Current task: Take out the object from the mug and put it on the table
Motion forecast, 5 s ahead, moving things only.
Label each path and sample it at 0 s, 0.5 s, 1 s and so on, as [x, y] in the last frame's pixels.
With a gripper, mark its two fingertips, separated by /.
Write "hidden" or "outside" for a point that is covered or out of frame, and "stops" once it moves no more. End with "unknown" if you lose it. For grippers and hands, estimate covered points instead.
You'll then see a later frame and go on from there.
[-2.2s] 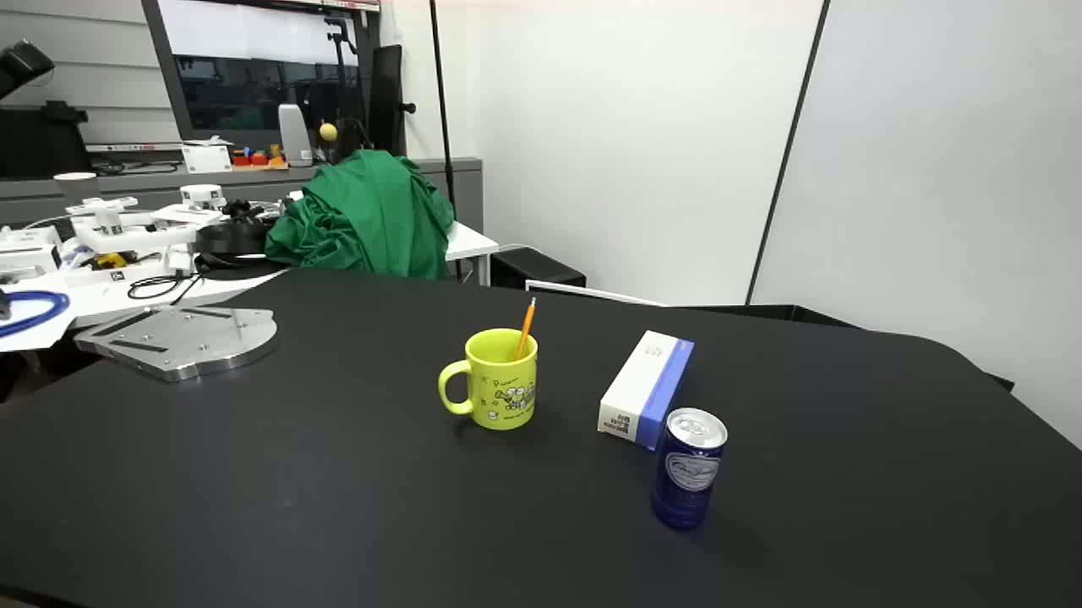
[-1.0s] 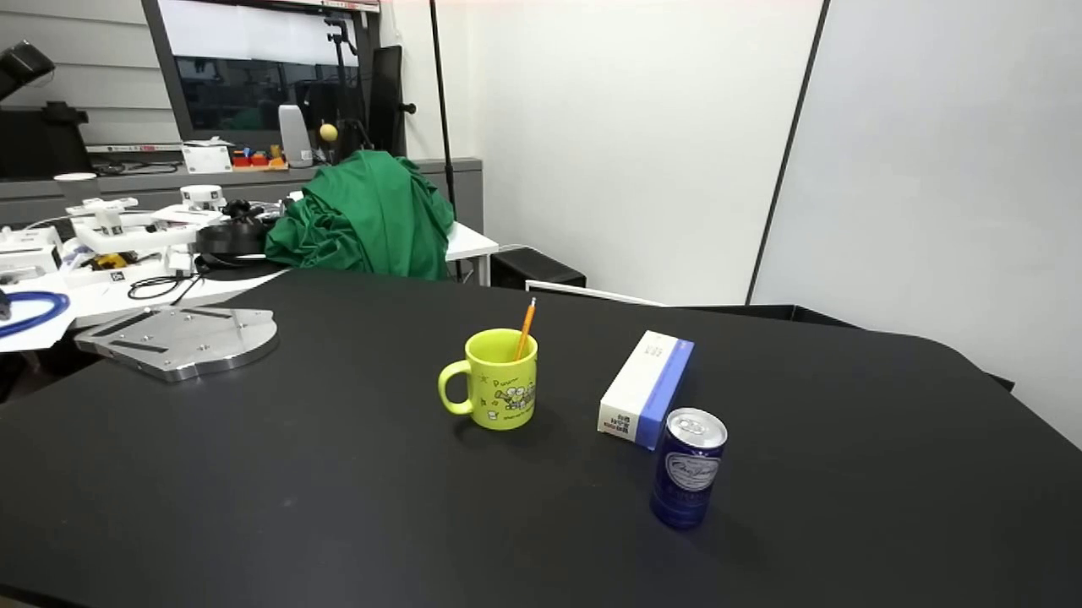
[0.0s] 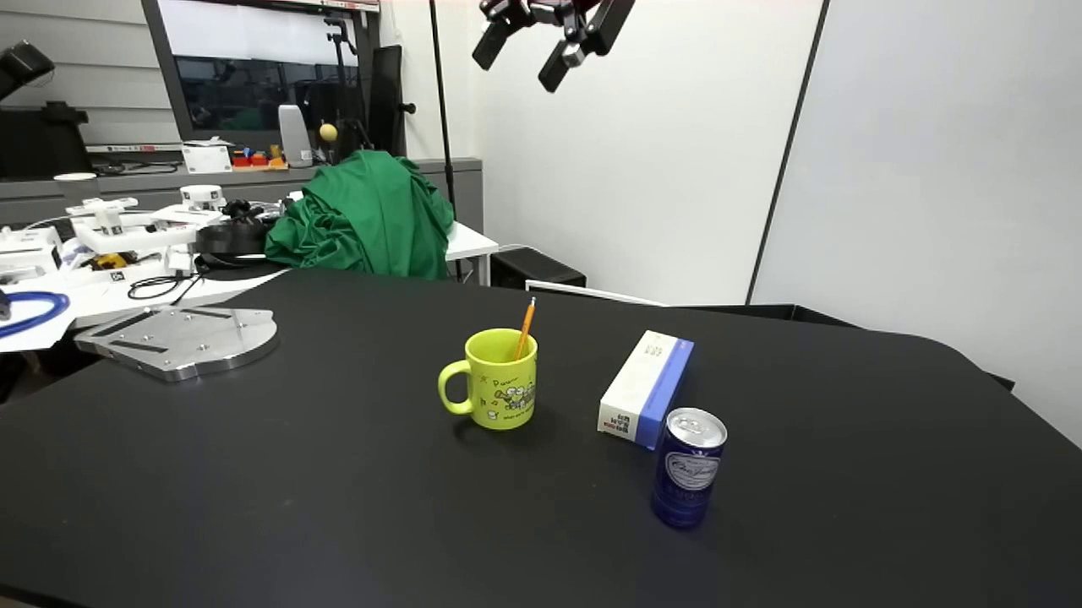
gripper: [544, 90]/[484, 69] [551, 143]/[499, 119] [555, 195]/[506, 169] [539, 238]/[493, 208] [538, 237]/[491, 207] [512, 259]/[471, 221] [514, 285]/[479, 248] [522, 303]/[489, 270] [526, 322]/[495, 291] [532, 328]/[503, 299] [533, 332]/[507, 307]

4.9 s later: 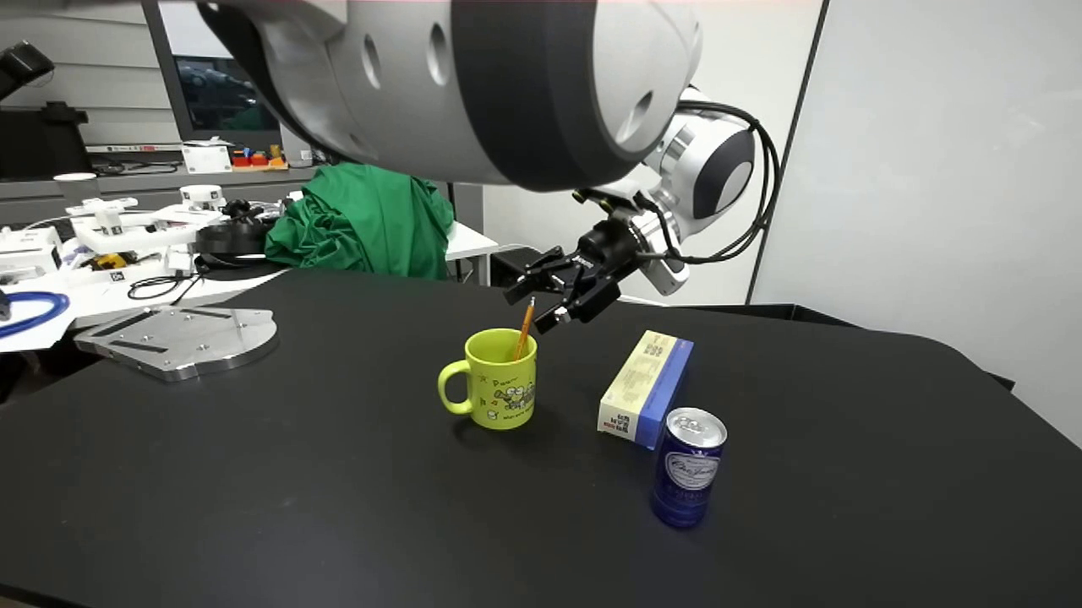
orange hex key: [514, 358] [514, 358] [514, 358] [514, 358] [514, 358] [514, 357] [514, 350] [511, 313] [494, 256] [470, 233] [438, 260]
gripper: [534, 331]/[507, 304] [532, 334]/[507, 310] [521, 331]/[507, 317] [531, 332]/[510, 312] [540, 336]/[518, 316] [528, 333]/[519, 324] [524, 317]/[521, 314] [520, 274]/[517, 272] [506, 213]/[502, 211] [482, 186]/[479, 183] [448, 214]/[444, 212]

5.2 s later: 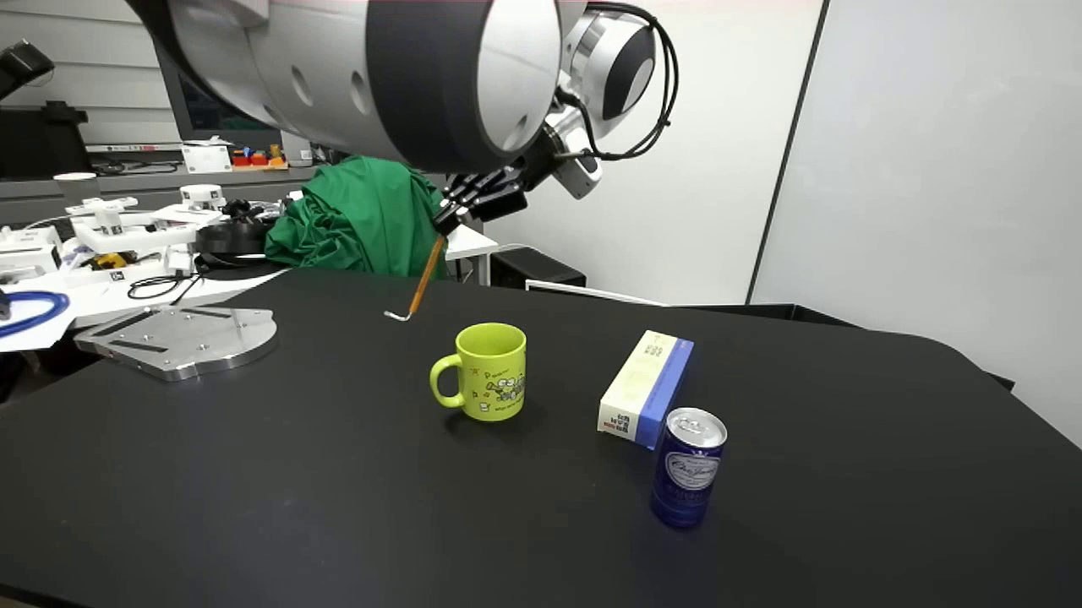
orange hex key: [424, 275] [423, 319] [422, 363] [421, 393] [416, 395] [426, 394] [423, 395] [410, 398] [400, 405] [398, 428] [399, 443]
gripper: [438, 233]/[433, 231] [427, 281]/[421, 279] [426, 331]/[420, 328] [437, 344]/[429, 342] [425, 346]/[416, 344] [431, 352]/[422, 350] [433, 353]/[423, 352] [419, 353]/[410, 352] [404, 365]/[395, 364] [414, 383]/[405, 382] [429, 388]/[410, 387]

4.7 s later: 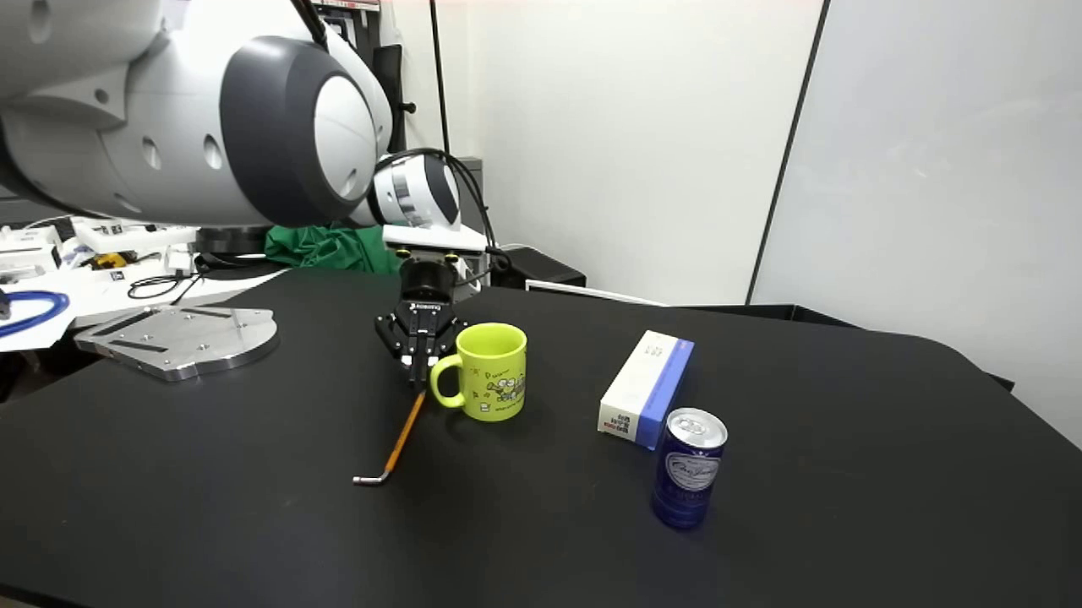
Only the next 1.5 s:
gripper: [421, 387]/[412, 387] [437, 385]/[402, 384] [453, 358]/[387, 356] [451, 317]/[388, 310]

